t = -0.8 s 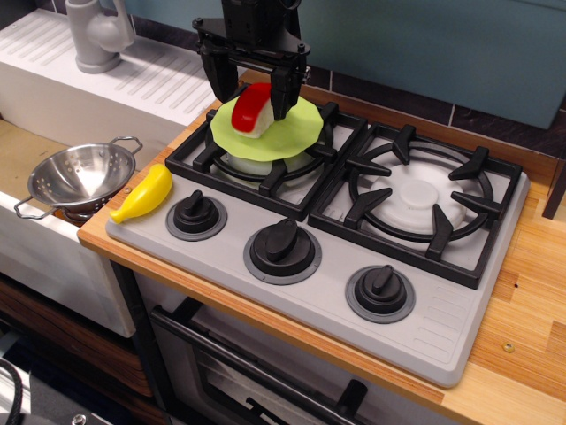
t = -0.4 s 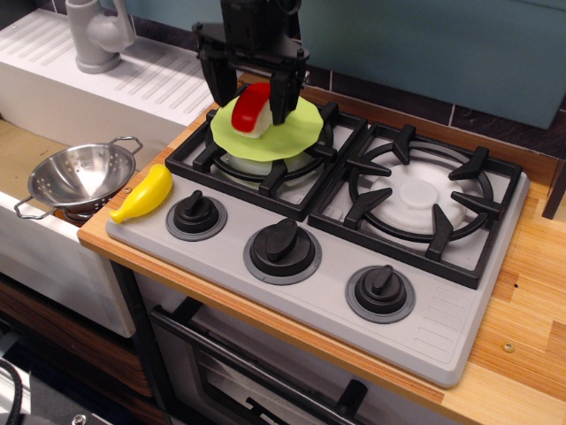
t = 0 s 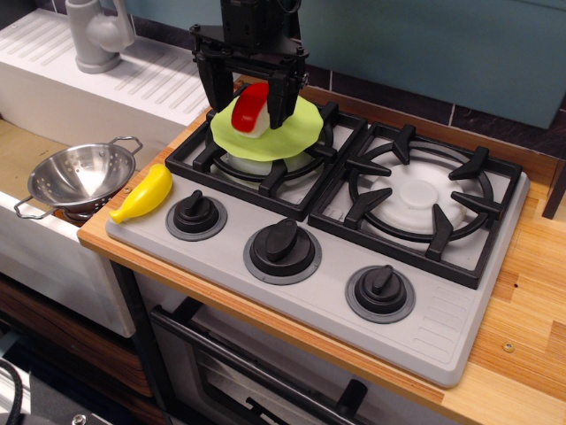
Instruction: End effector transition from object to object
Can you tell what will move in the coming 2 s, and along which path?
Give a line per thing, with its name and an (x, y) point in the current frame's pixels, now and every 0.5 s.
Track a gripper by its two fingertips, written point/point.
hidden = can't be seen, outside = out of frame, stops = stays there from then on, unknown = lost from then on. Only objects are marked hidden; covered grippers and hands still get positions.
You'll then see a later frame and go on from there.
black robot gripper: (220, 111)/(277, 128) (189, 120)/(244, 138) (158, 128)/(211, 148) (133, 139)/(185, 159) (132, 156)/(184, 177)

